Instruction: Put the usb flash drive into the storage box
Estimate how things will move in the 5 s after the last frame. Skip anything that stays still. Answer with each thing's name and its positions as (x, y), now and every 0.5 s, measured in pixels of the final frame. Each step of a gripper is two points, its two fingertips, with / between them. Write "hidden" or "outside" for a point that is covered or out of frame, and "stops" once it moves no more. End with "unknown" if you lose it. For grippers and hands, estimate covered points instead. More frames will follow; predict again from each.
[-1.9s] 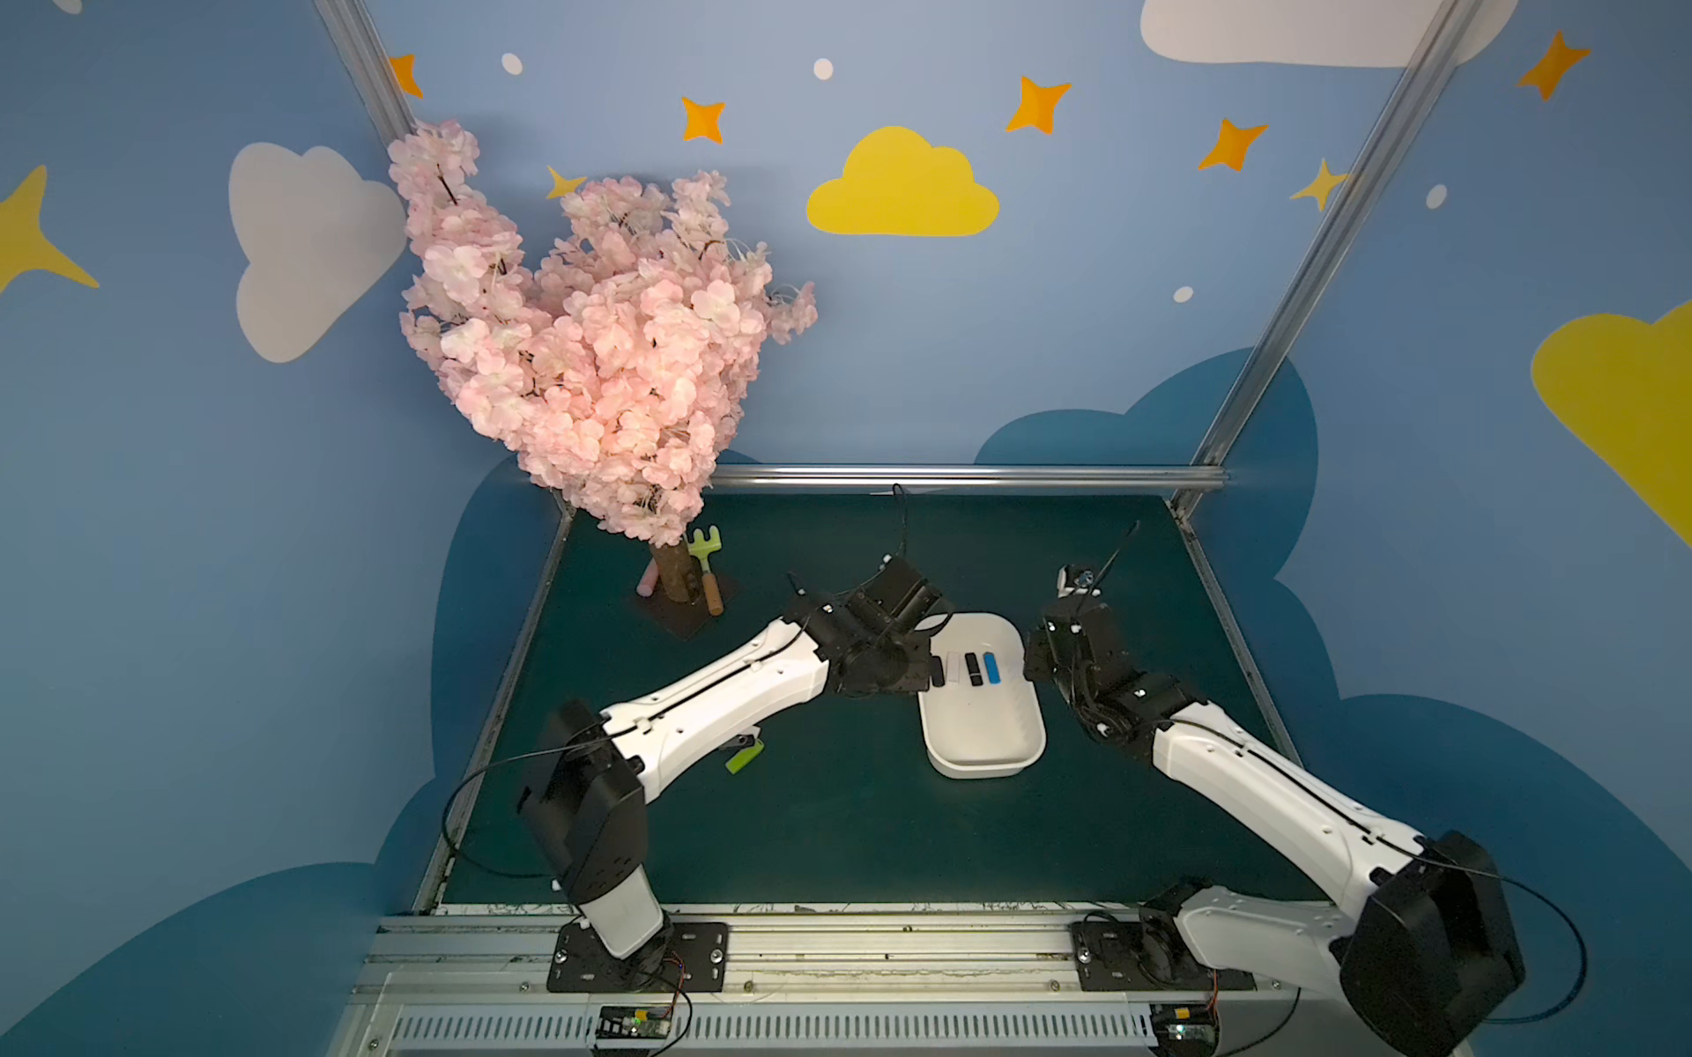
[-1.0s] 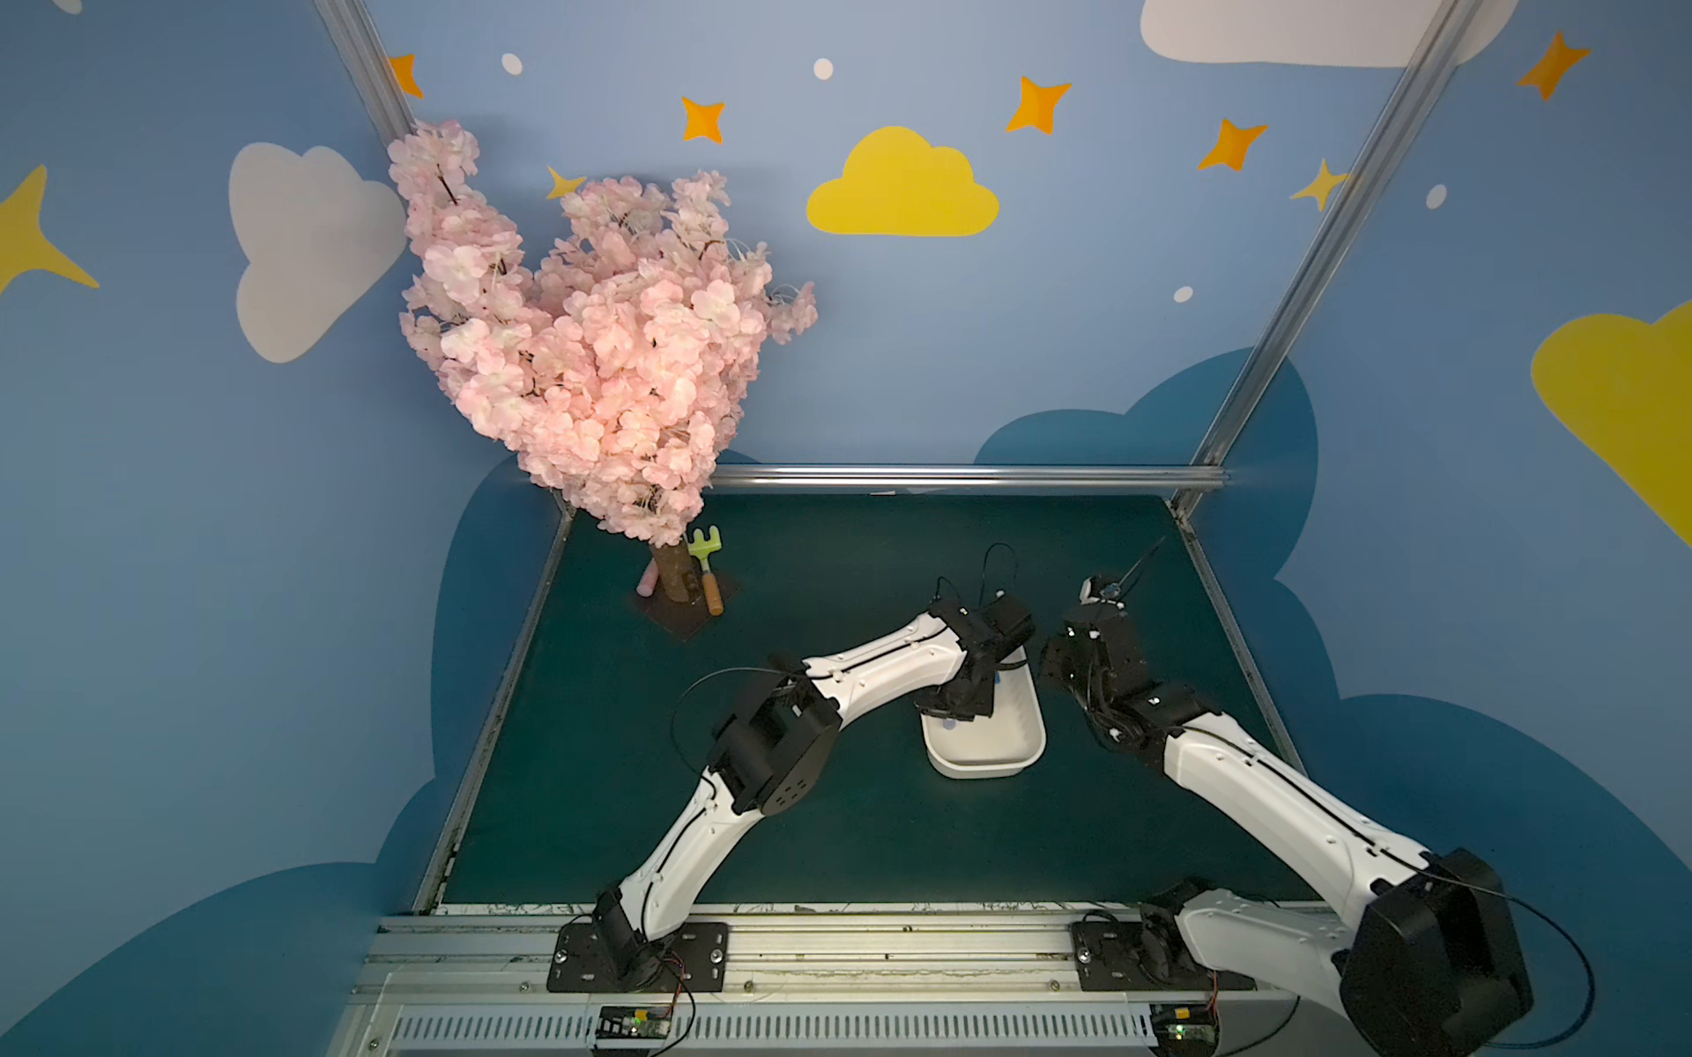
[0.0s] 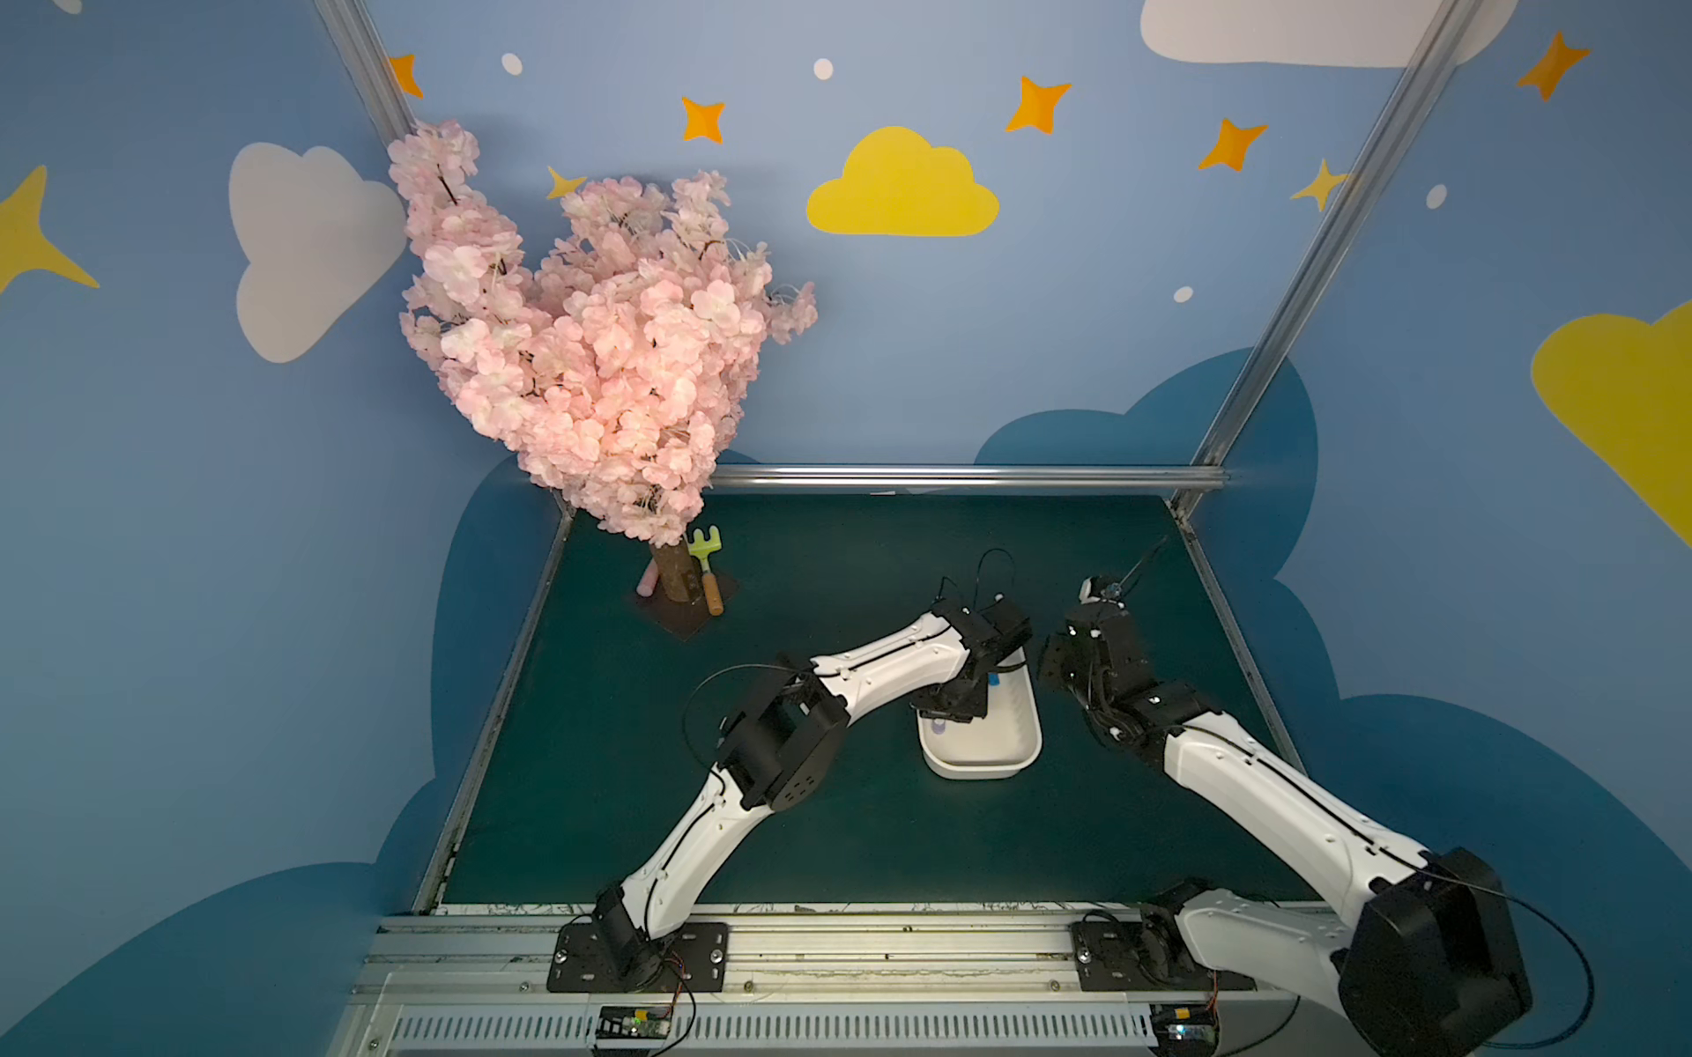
left gripper: (933, 711)/(952, 713) (931, 706)/(957, 708) (888, 682)/(915, 687) (716, 725)/(739, 734) (672, 737)/(696, 743) stops
right gripper: (1044, 671)/(1050, 650) (1044, 671)/(1050, 650) (1047, 671)/(1052, 650) (948, 692)/(949, 670) (803, 738)/(801, 717) (757, 751)/(752, 730) (742, 753)/(737, 733) (740, 753)/(735, 735) (738, 750)/(735, 737) (747, 750)/(742, 737) (820, 700)/(825, 687)

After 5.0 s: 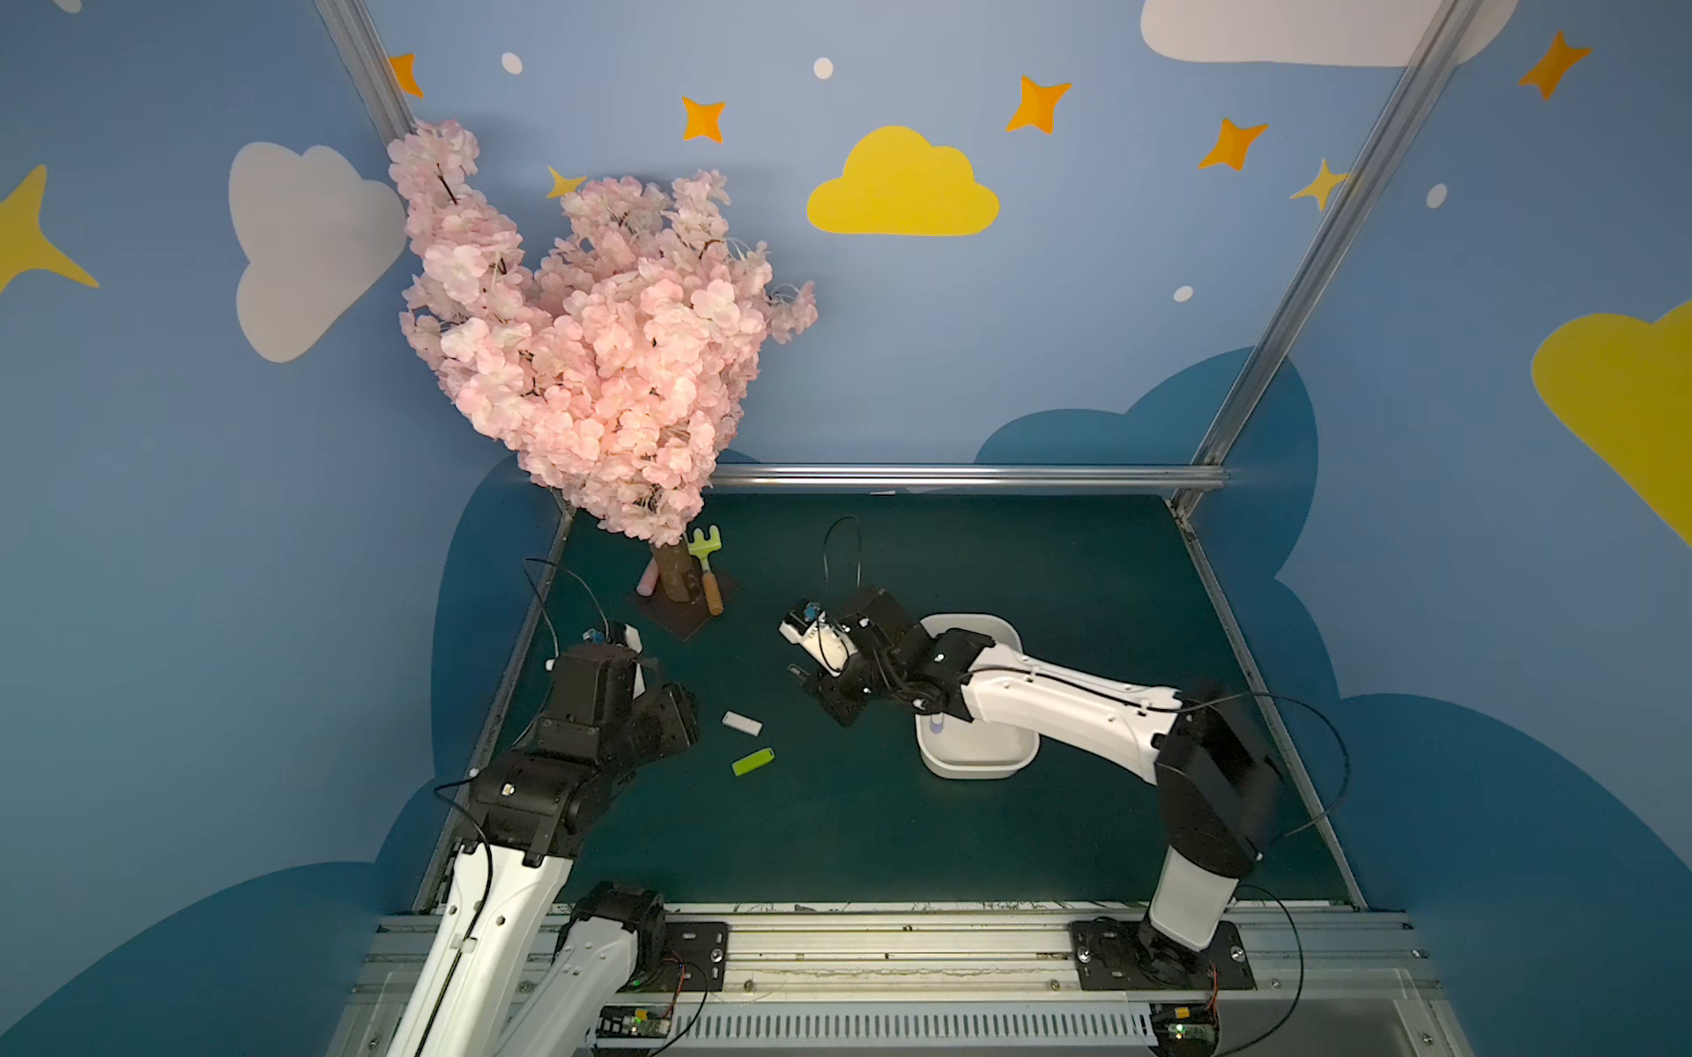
left gripper: (666, 732)/(690, 737) (666, 732)/(690, 737) (666, 732)/(690, 737) (669, 732)/(693, 737) (669, 732)/(693, 737) (673, 732)/(697, 737) (710, 764)/(732, 775) (730, 757)/(751, 770) (739, 743)/(760, 756) (753, 763)/(774, 774) (758, 777)/(777, 784)
right gripper: (820, 700)/(825, 687) (962, 716)/(976, 711) (954, 721)/(968, 719) (947, 711)/(960, 708) (944, 711)/(962, 708) (964, 684)/(980, 677) (997, 700)/(1011, 690) stops

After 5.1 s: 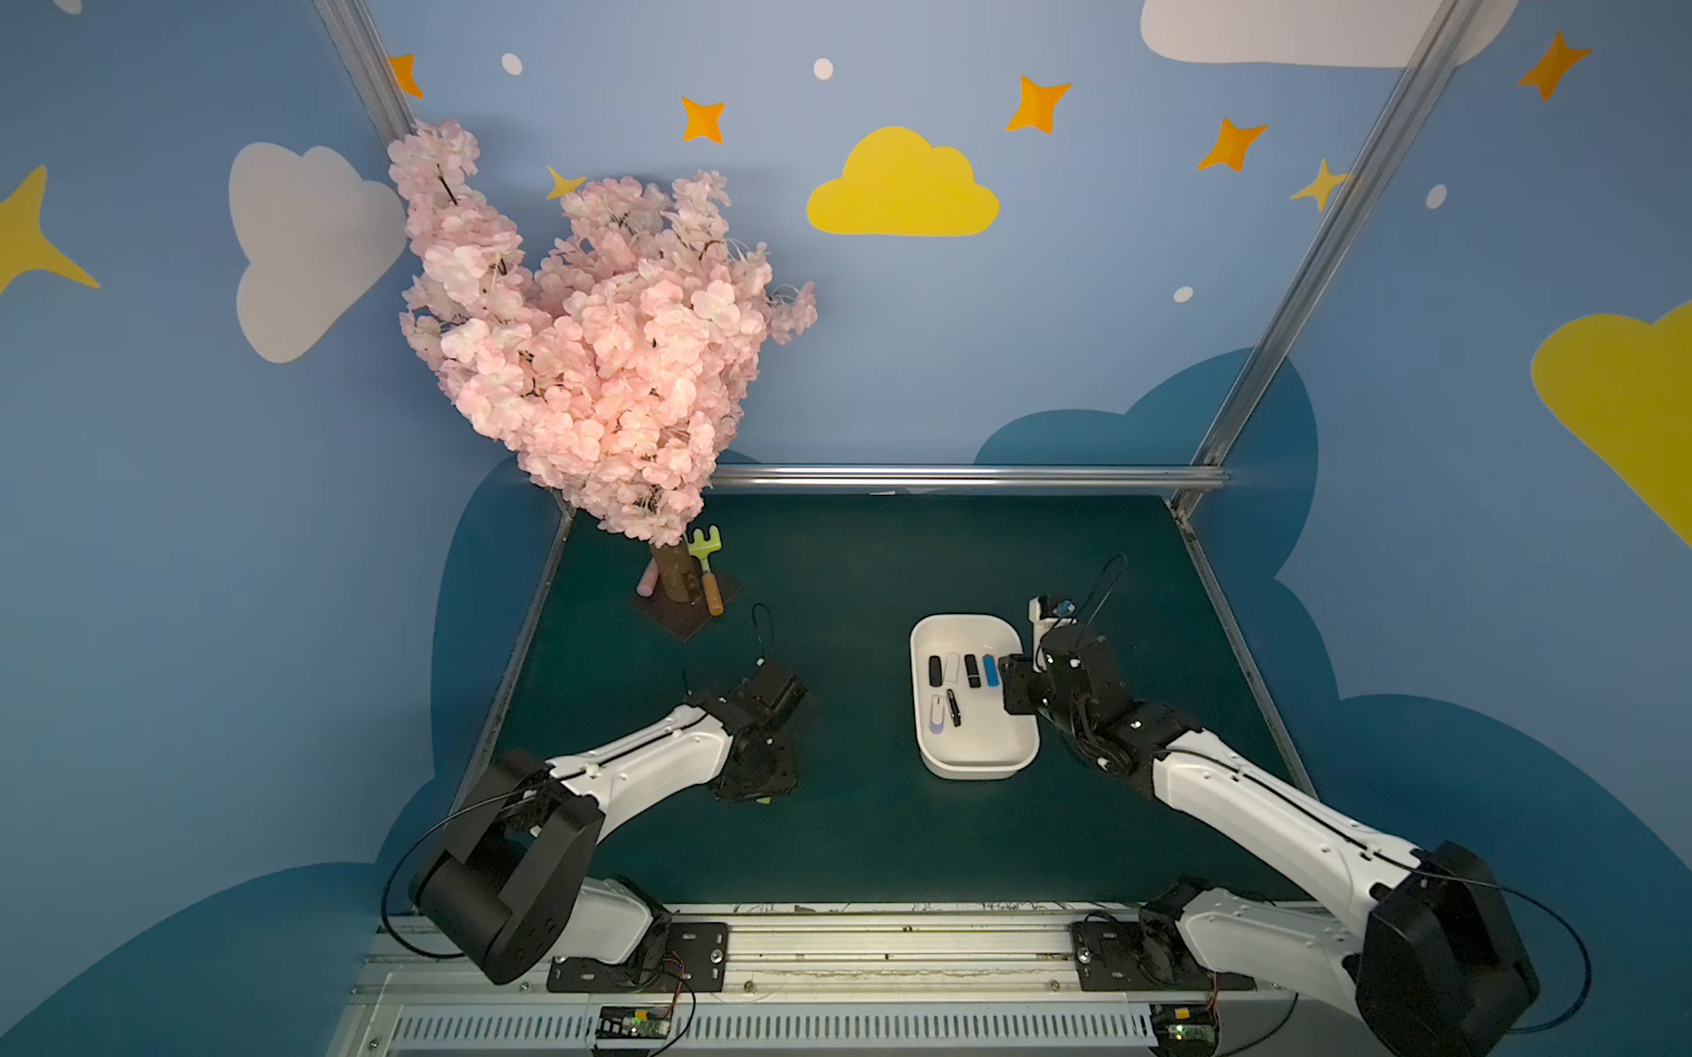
green usb flash drive: (767, 785) (769, 785) hidden hidden (985, 704) (979, 710) stops
left gripper: (759, 780)/(777, 785) (761, 780)/(777, 783) (842, 720)/(858, 723) (949, 688)/(964, 690) (977, 701)/(993, 701) (971, 707)/(987, 707) (964, 710)/(984, 710) (954, 689)/(978, 691) (779, 707)/(803, 716) (678, 743)/(702, 750) (674, 753)/(698, 761)
right gripper: (1005, 690)/(1018, 679) (1005, 690)/(1018, 679) (1039, 697)/(1053, 683) (1063, 703)/(1076, 690) (1065, 706)/(1078, 692) (1063, 706)/(1076, 692) (1059, 706)/(1072, 692) (1055, 706)/(1069, 692) (988, 695)/(997, 680) (869, 693)/(875, 677) (783, 713)/(791, 694)

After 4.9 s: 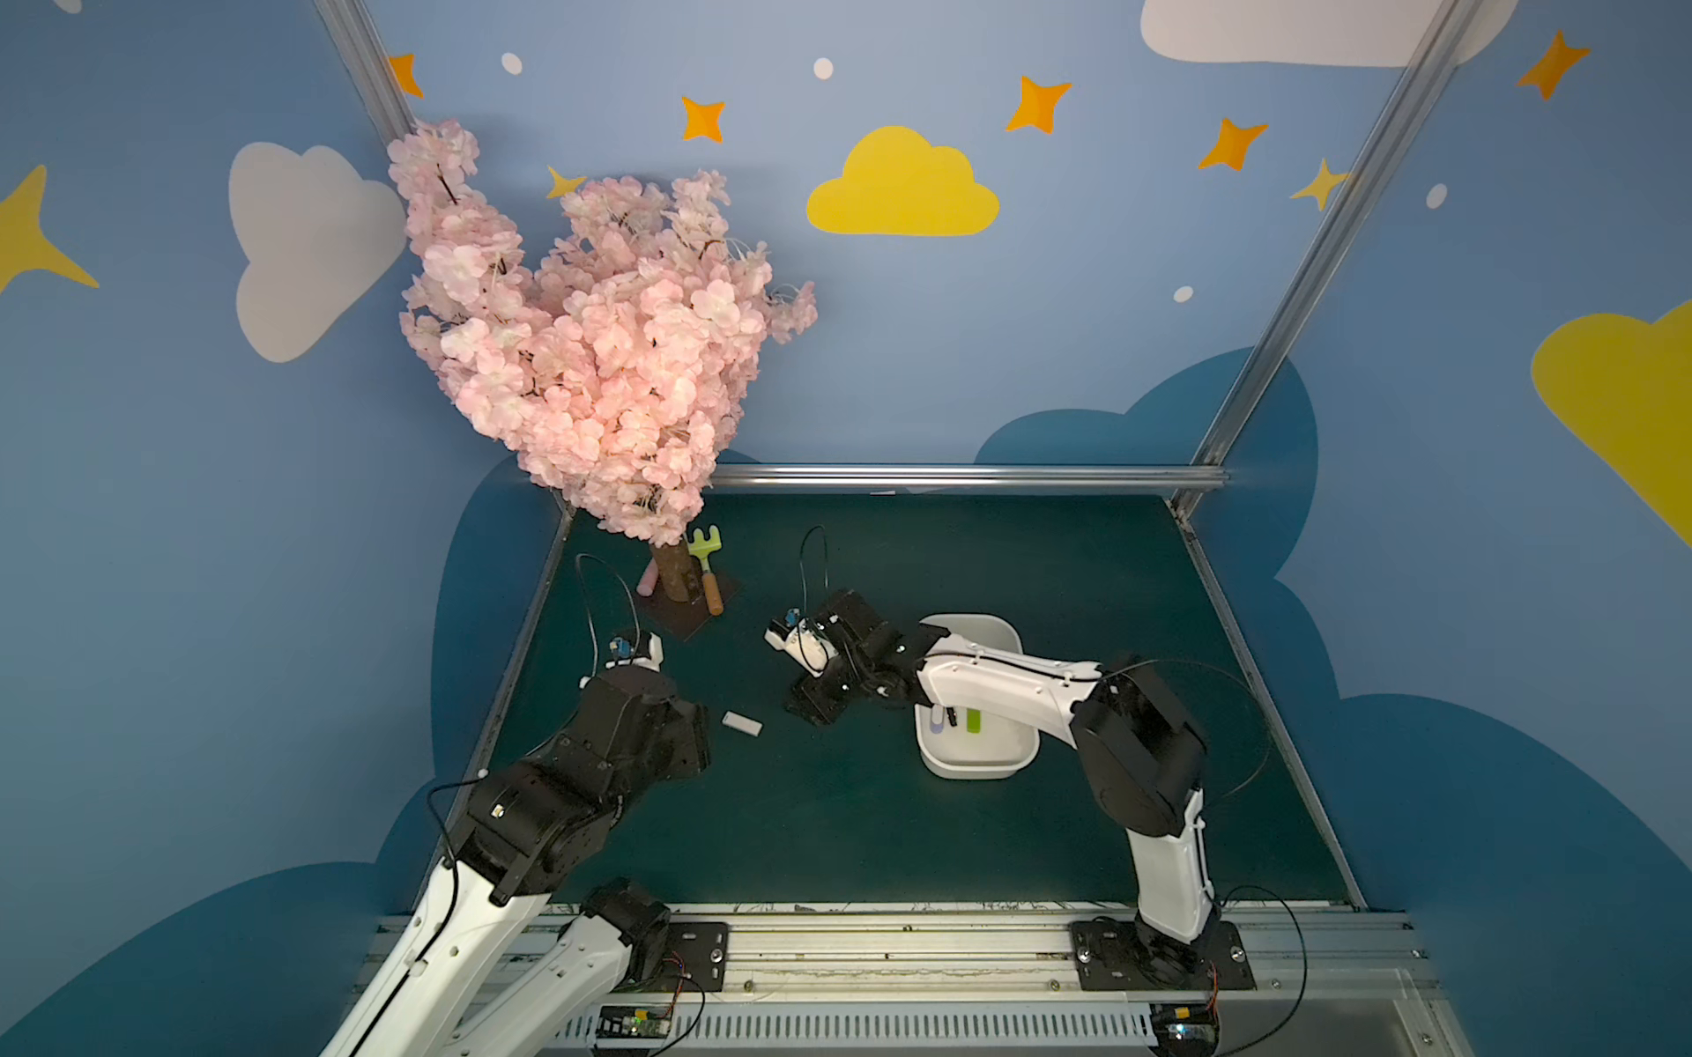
white usb flash drive: (743, 724) (743, 724) hidden hidden hidden hidden hidden hidden hidden hidden (997, 711)
left gripper: (674, 753)/(698, 761) (674, 753)/(698, 761) (676, 751)/(700, 759) (677, 750)/(701, 758) (677, 750)/(701, 758) (677, 750)/(701, 758) (679, 749)/(702, 757) (680, 748)/(703, 756) (680, 748)/(703, 756) (680, 748)/(703, 756) (709, 737)/(732, 745)
right gripper: (793, 708)/(801, 690) (740, 732)/(751, 713) (738, 732)/(749, 715) (738, 732)/(745, 719) (751, 743)/(759, 729) (814, 708)/(825, 698) (920, 710)/(934, 705) (979, 711)/(995, 708) (984, 711)/(999, 708) (986, 711)/(1007, 708) (1050, 666)/(1068, 663)

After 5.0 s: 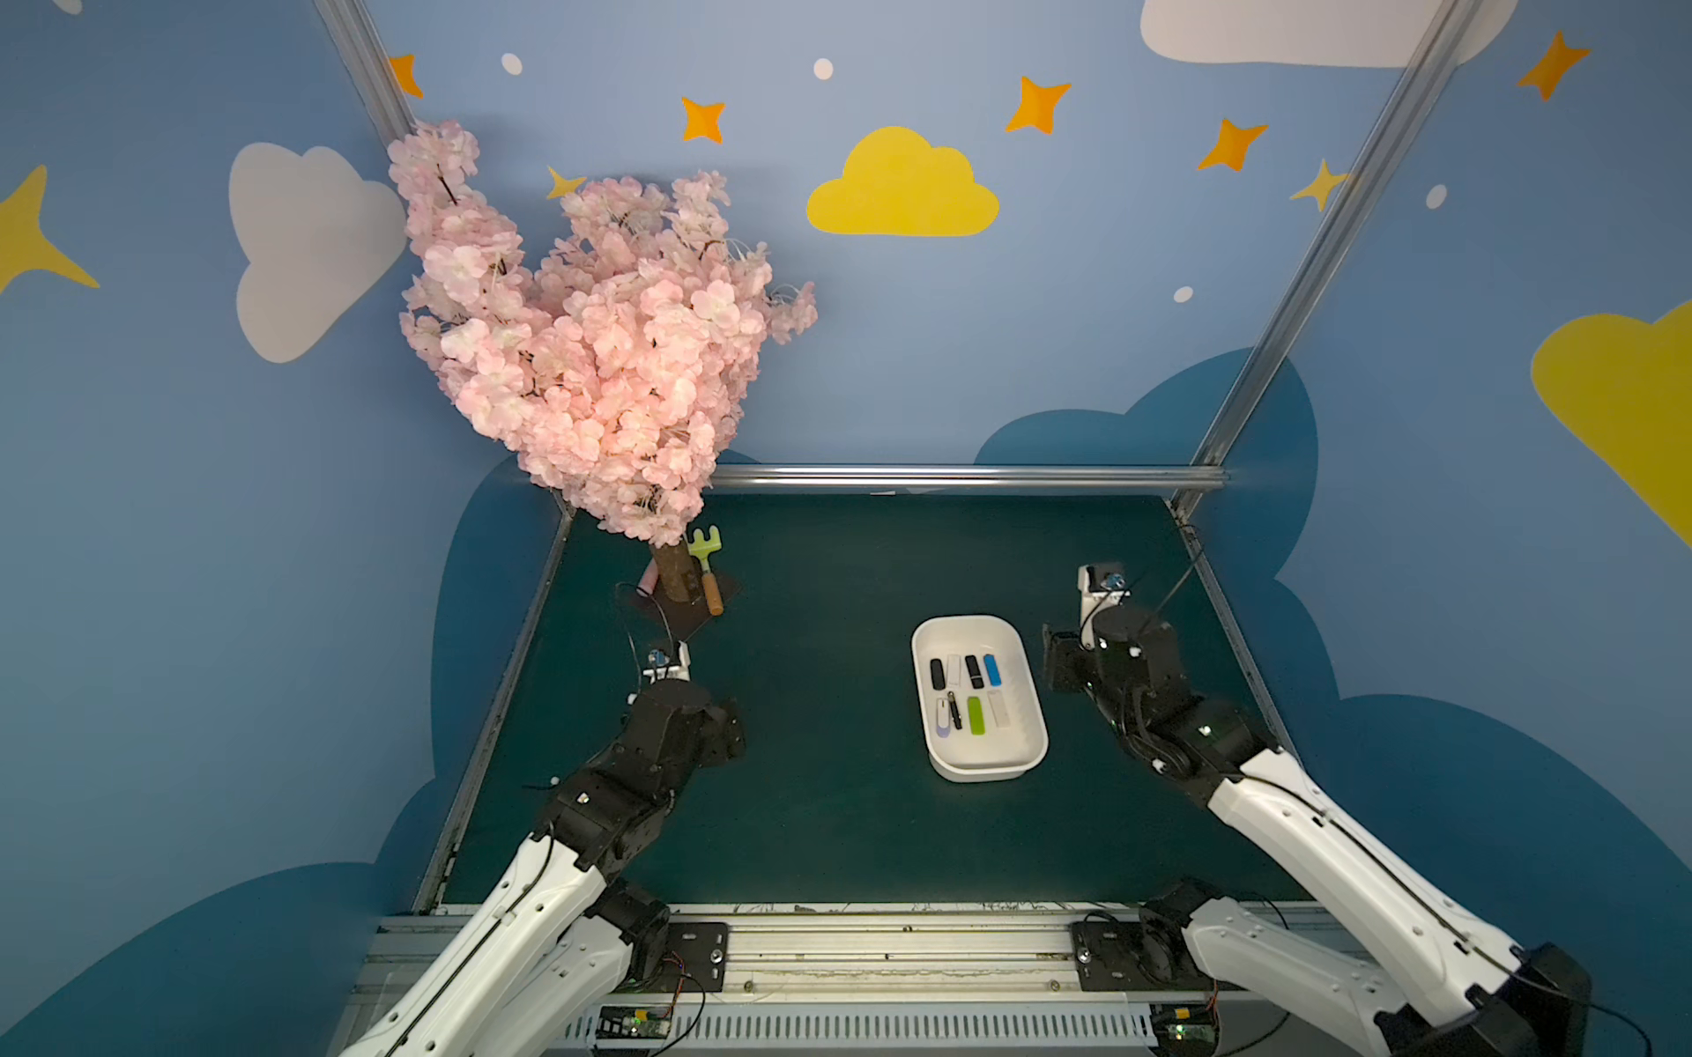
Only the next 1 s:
left gripper: (709, 737)/(732, 745) (703, 709)/(727, 715) (699, 685)/(723, 690)
right gripper: (1050, 666)/(1068, 663) (1095, 687)/(1113, 686) (1092, 674)/(1112, 676)

